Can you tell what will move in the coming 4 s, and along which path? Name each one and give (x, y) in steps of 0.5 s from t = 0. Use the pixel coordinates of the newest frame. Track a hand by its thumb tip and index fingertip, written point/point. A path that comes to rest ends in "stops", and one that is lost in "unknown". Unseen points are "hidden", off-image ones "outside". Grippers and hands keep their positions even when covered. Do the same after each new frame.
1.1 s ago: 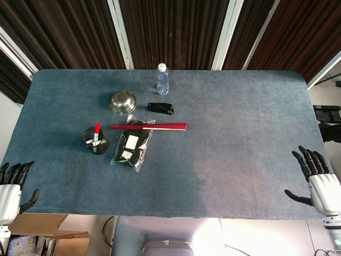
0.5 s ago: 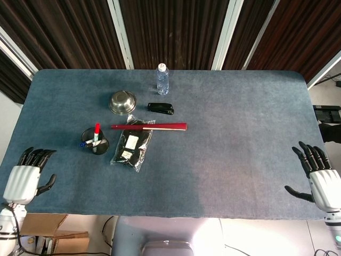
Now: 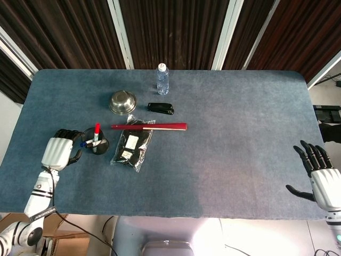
white marker with blue cap: (90, 142) (89, 142) (89, 142) (82, 129) (132, 126) (151, 138) (166, 153) stops
left robot hand: (80, 150)/(84, 134) (85, 147)/(87, 137) (84, 146)/(85, 138) (78, 133)/(79, 127) (130, 132)/(133, 123) (152, 143)/(156, 134) (146, 149)/(156, 123) (90, 147)/(93, 119) (35, 174)/(28, 143)

